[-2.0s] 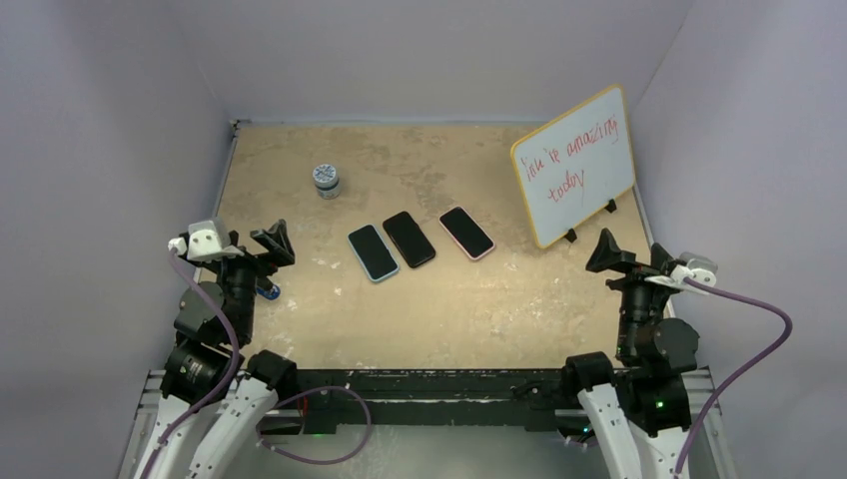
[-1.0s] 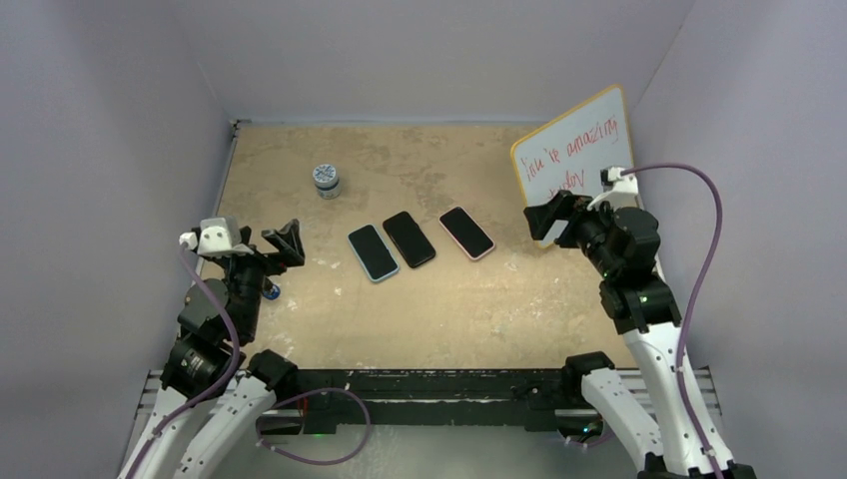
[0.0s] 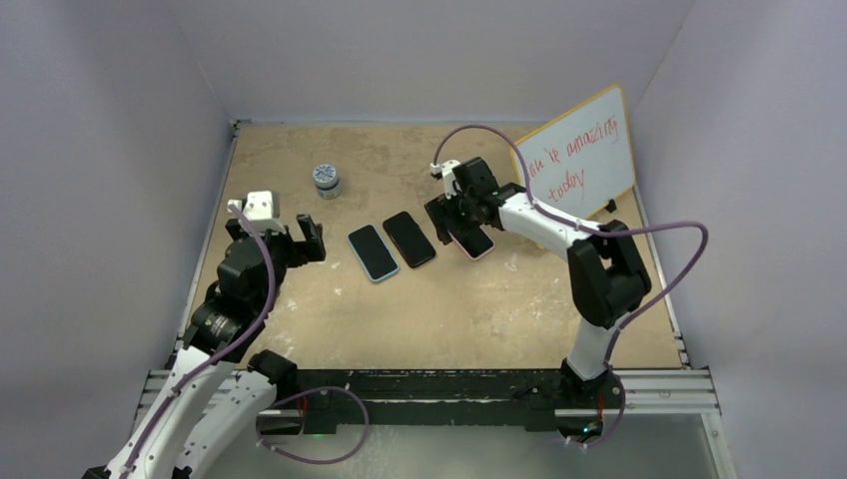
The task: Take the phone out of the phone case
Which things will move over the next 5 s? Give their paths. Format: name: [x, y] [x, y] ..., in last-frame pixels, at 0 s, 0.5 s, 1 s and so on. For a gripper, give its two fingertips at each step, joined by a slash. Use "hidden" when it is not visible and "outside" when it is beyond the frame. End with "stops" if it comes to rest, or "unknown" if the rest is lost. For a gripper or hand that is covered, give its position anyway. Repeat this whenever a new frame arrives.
black smartphone with silver edge: [467, 233] [467, 233] [467, 233] [467, 233] [466, 239] [462, 265] [448, 280] [436, 287] [423, 279] [406, 251] [399, 244]
pink phone case: [467, 233] [467, 233] [467, 233] [467, 233] [466, 239] [462, 265] [448, 280] [436, 287] [423, 279] [406, 251] [399, 244]
robot's left gripper: [275, 226]/[320, 224] [275, 227]/[320, 225] [276, 227]/[321, 226] [283, 226]/[327, 227] [313, 229]/[352, 236] [364, 259]/[390, 261] [397, 277]/[417, 272] [414, 278]/[426, 273] [419, 271]/[422, 270] [395, 232]/[397, 231] [385, 232]/[386, 231]
robot's right gripper: [441, 237]/[469, 219] [449, 241]/[477, 223] [456, 236]/[484, 219] [455, 245]/[482, 228] [462, 251]/[482, 240] [452, 279]/[473, 271] [438, 289]/[458, 283] [425, 299]/[443, 292] [426, 294]/[442, 287] [422, 275]/[442, 262] [421, 277]/[432, 262]

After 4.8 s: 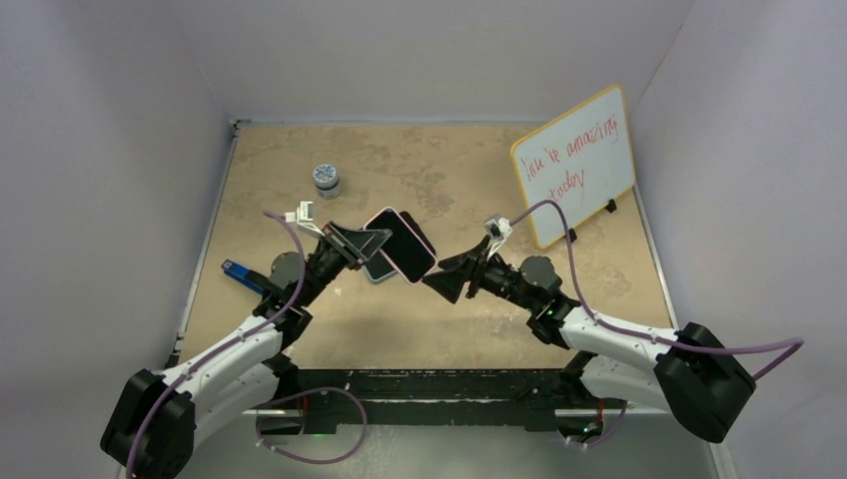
black smartphone with silver edge: [400, 245] [399, 242] [401, 243] [401, 242] [407, 245] [407, 253] [403, 264] stops
pink phone case: [400, 245] [399, 242] [401, 243] [401, 242] [407, 245] [407, 253] [403, 264] stops
robot's left gripper: [387, 230]/[388, 229] [385, 230]/[385, 228] [387, 230]/[387, 228] [388, 230]/[388, 229] [399, 230]/[400, 229] [398, 234]/[399, 234] [401, 244]/[402, 246] stops
robot's right gripper: [423, 277]/[437, 263] [415, 280]/[422, 263] [413, 281]/[417, 268] [414, 279]/[415, 275] [416, 285]/[417, 285] [421, 292]/[423, 284] [417, 298]/[421, 275] [410, 304]/[411, 287] [409, 308]/[408, 295] stops

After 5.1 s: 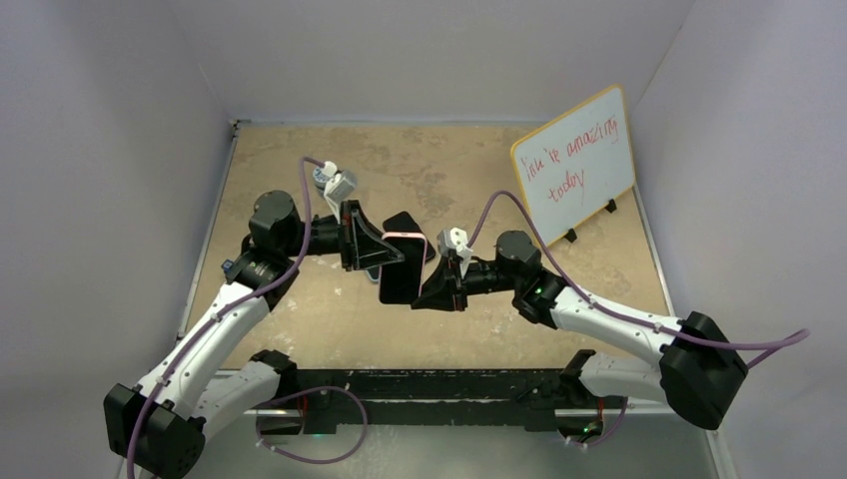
robot's left gripper: [403, 250]/[404, 253] [406, 253]/[407, 256] [409, 253]/[410, 255] [409, 254]/[410, 255] [403, 249]/[404, 250] [393, 239]/[394, 238] [386, 233]/[387, 233] stops
robot's right gripper: [410, 303]/[410, 300] [413, 302]/[413, 300] [417, 304]/[417, 302] [416, 299]/[416, 298] [425, 296]/[432, 276] [425, 297]/[431, 279] [428, 296]/[433, 278] [425, 287]/[429, 272] [423, 283]/[426, 270] [429, 288]/[432, 273] [426, 287]/[428, 277]

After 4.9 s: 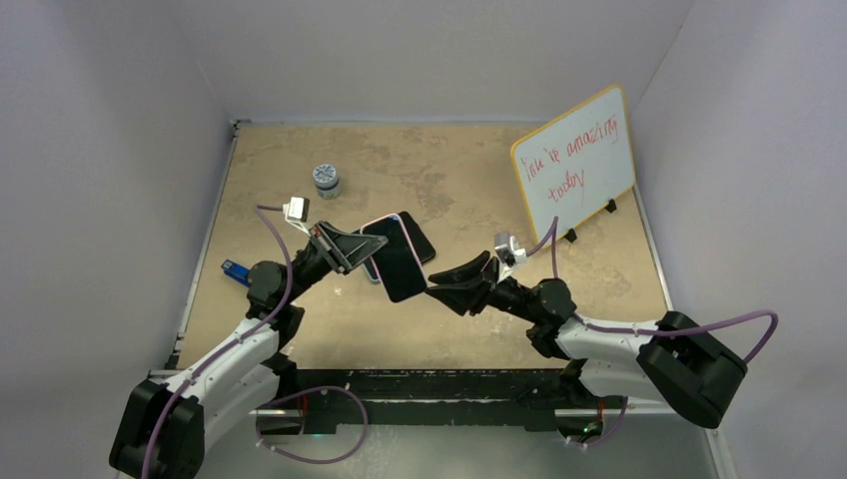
black smartphone with silver edge: [394, 258] [399, 258] [404, 256] [410, 255] [415, 261] [420, 271] [427, 285] [430, 291] stops
pink phone case: [394, 258] [399, 258] [404, 256] [410, 255] [415, 261] [420, 271] [427, 285] [430, 291] stops
robot's left gripper: [386, 237]/[386, 237] [389, 237]/[388, 237] [401, 239]/[401, 240] [403, 239]/[402, 240] [408, 249]/[407, 249] [411, 256]/[413, 255] [387, 270]/[407, 269] [414, 282]/[439, 299] [429, 294]/[445, 312] [433, 293]/[446, 310] [435, 289]/[446, 304]
robot's right gripper: [426, 287]/[428, 277] [422, 289]/[424, 278] [419, 296]/[419, 285] [427, 286]/[428, 281] [431, 274]/[432, 268] [429, 283]/[429, 282] [436, 297]/[438, 298] stops

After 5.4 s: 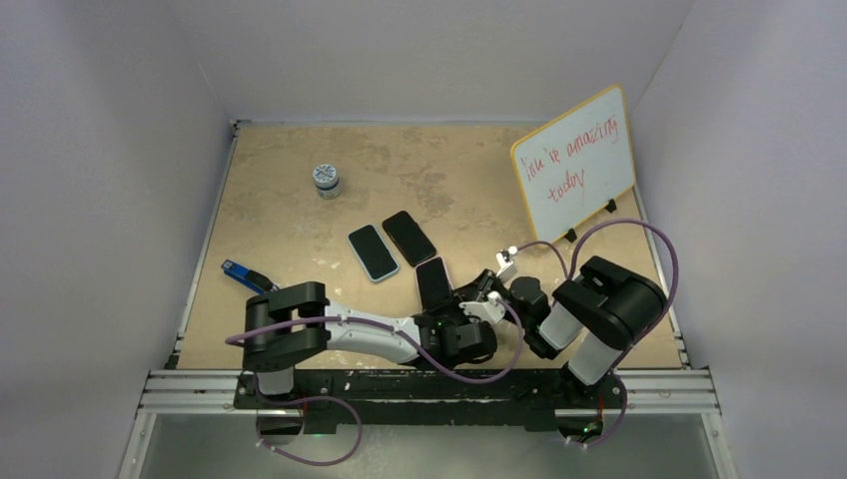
black smartphone with silver edge: [435, 287] [432, 283] [439, 283] [436, 285] [427, 284] [427, 279] [431, 277] [436, 280] [445, 282] [452, 275] [486, 279]
pink phone case: [435, 287] [434, 282] [454, 264] [468, 235] stops
robot's left gripper: [438, 294]/[441, 298] [433, 291]/[435, 294] [436, 291]/[438, 293] [423, 295]/[426, 298] [419, 292]/[422, 295] [419, 284]/[422, 286] [430, 279]/[432, 281] [438, 280]/[440, 283] [449, 287]/[451, 289] [452, 290]/[458, 300] [436, 264]/[459, 291]
robot's right gripper: [441, 295]/[442, 296] [440, 290]/[441, 290] [465, 275]/[467, 276] [479, 246]/[481, 247] [463, 233]/[465, 234] [463, 228]/[477, 230] [460, 234]/[483, 238] [442, 259]/[461, 266] [445, 269]/[456, 273] [451, 269]/[452, 269] [490, 273]/[491, 274]

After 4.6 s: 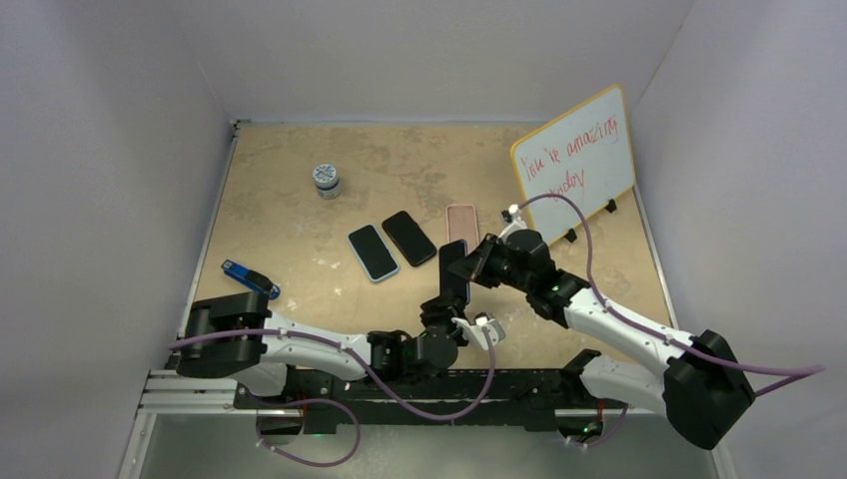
black smartphone with silver edge: [454, 273] [499, 282] stops
robot's left gripper: [452, 288]/[461, 303] [425, 253]/[452, 278] [393, 248]/[426, 261] [387, 249]/[419, 259] [377, 248]/[411, 254] [393, 250]/[427, 249] [379, 244]/[416, 236] [348, 255]/[383, 243] [332, 260]/[365, 246] [335, 257]/[368, 245] [343, 255]/[375, 245]
robot's right gripper: [453, 267]/[454, 267] [495, 274]/[496, 274] [502, 275]/[503, 275] [500, 275]/[516, 278] [498, 270]/[526, 274] [500, 251]/[533, 251] [478, 256]/[508, 249] [419, 252]/[447, 235] [403, 252]/[431, 233] [401, 254]/[429, 236] [406, 258]/[429, 244]

